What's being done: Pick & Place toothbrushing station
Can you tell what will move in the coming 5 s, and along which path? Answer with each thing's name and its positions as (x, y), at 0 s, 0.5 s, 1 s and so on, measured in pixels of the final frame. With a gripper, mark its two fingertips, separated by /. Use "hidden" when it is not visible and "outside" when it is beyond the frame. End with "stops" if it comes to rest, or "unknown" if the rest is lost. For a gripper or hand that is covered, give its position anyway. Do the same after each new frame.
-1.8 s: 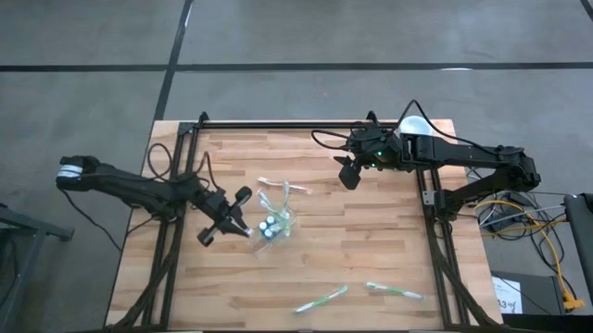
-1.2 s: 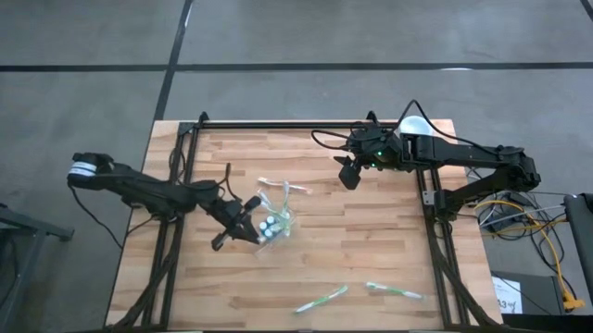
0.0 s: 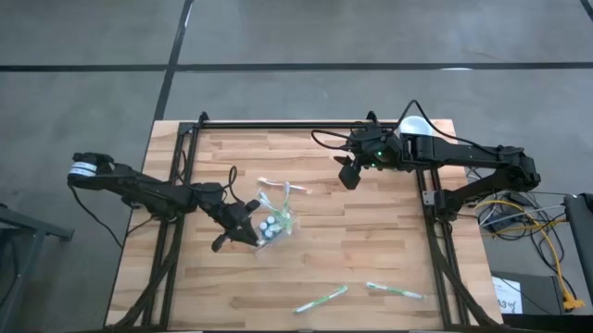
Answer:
robot's left gripper: (260, 243)/(258, 245) (261, 242)/(259, 244) (263, 238)/(259, 245) (264, 232)/(256, 243) (263, 215)/(258, 228) (263, 200)/(260, 214) (269, 186)/(266, 199) (274, 169)/(273, 181) (283, 161)/(282, 172) (291, 162)/(291, 172) (270, 165)/(270, 174)

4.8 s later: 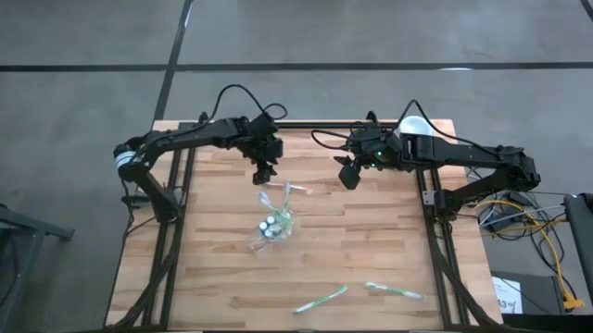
robot's left gripper: (278, 164)/(277, 173) (267, 171)/(267, 180) (261, 174)/(262, 183) (263, 173)/(264, 181) (261, 172)/(262, 180) (259, 174)/(260, 182) (256, 172)/(259, 180) (256, 176)/(258, 184) (257, 177)/(258, 183) (260, 179)/(261, 180) (262, 176)/(262, 176)

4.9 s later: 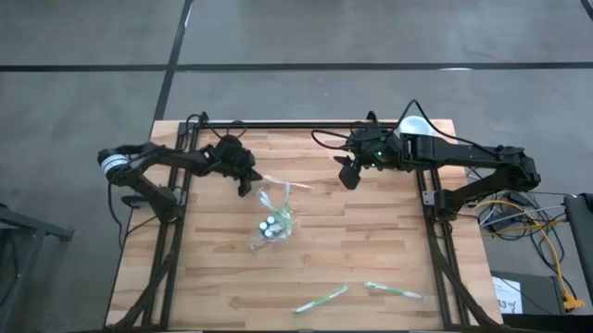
pink and white toothbrush: (285, 182) (277, 179) (273, 173) (268, 168) (262, 164) (251, 165) (242, 181) (239, 207) (247, 222) (251, 226) (252, 228)
robot's left gripper: (261, 177)/(261, 177) (257, 169)/(257, 169) (254, 160)/(254, 160) (251, 150)/(251, 150) (247, 144)/(247, 144) (234, 141)/(234, 141) (225, 155)/(225, 155) (224, 181)/(224, 181) (239, 199)/(239, 199) (243, 204)/(243, 204) (241, 204)/(241, 207)

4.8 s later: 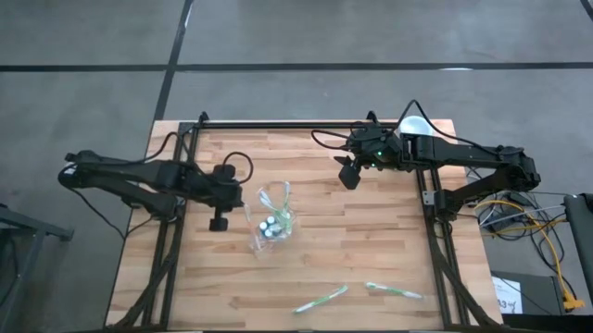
robot's left gripper: (242, 204)/(242, 204) (243, 207)/(242, 213) (243, 202)/(242, 208) (239, 188)/(240, 200) (238, 175)/(238, 188) (228, 177)/(228, 190) (219, 181)/(218, 193) (225, 190)/(224, 202) (229, 194)/(228, 206) (232, 197)/(231, 208) (233, 198)/(232, 210)

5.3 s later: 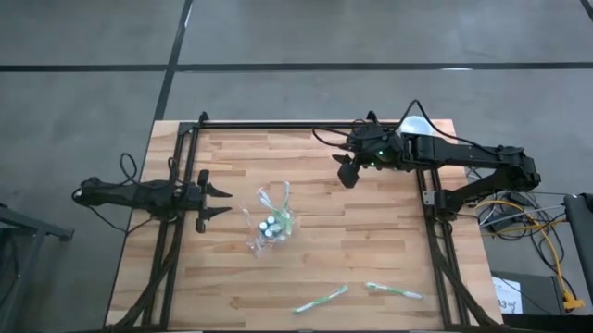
robot's right gripper: (332, 156)/(338, 148) (330, 156)/(335, 148) (339, 173)/(345, 166) (346, 192)/(353, 184) (372, 246)/(374, 235) (378, 279)/(377, 268) (371, 295)/(370, 283) (369, 293)/(370, 282) (368, 292)/(369, 282) (366, 291)/(366, 289) (355, 281)/(355, 281)

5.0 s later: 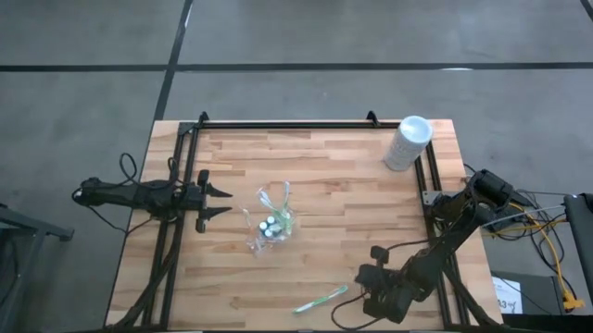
green and white toothbrush: hidden (359, 263) (328, 243) (316, 224) (304, 213) (291, 208) (288, 208) (291, 211) stops
robot's right gripper: (355, 281)/(355, 281) (342, 249)/(342, 249) (313, 233)/(313, 233) (303, 213)/(303, 213) (302, 203)/(302, 203) (284, 196)/(284, 196) (277, 191)/(277, 191) (285, 197)/(285, 197) (291, 201)/(291, 201) (300, 202)/(300, 202) (300, 200)/(300, 199)

